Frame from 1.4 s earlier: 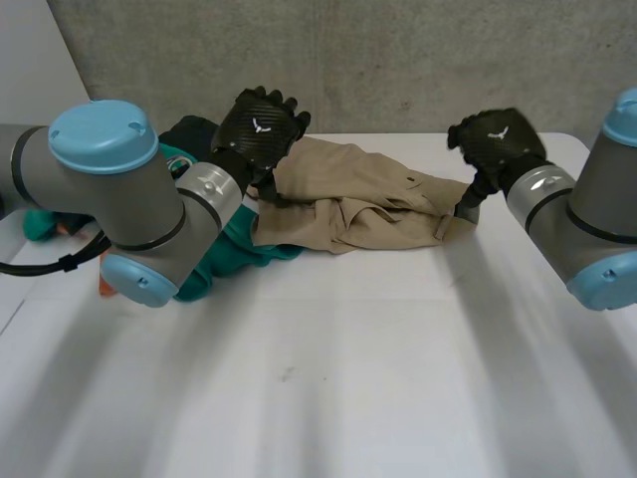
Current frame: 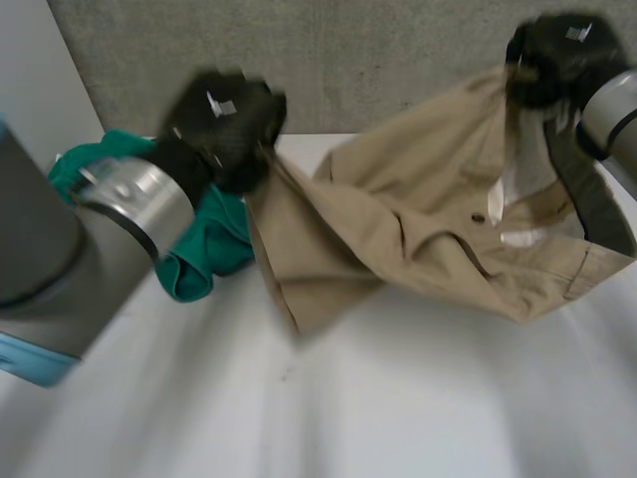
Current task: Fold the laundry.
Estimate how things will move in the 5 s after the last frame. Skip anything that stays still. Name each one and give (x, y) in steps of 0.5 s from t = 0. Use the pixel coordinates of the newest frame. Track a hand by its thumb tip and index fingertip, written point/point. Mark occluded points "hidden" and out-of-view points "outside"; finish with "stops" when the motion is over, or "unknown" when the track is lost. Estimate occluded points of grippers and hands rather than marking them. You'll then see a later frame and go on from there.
khaki shorts: (433, 214) (427, 239) (420, 264) (403, 262) (378, 140) (344, 147) (323, 207) (314, 214) (304, 206) (378, 329) (381, 139)
left robot hand: (262, 163)/(273, 147) (270, 219)/(282, 202) (278, 275)/(291, 257) (260, 242)/(272, 225) outside (253, 234)/(263, 213) (246, 218)/(256, 199) (236, 192)/(245, 174) (216, 193)/(226, 176) (235, 438)/(254, 413) outside
right robot hand: (512, 90)/(510, 70) (509, 182)/(502, 162) (506, 274)/(494, 254) (514, 259)/(499, 241) outside (449, 240)/(439, 225) (434, 264)/(422, 234) (410, 303)/(394, 250) (411, 255)/(406, 236) (530, 389)/(501, 370) outside

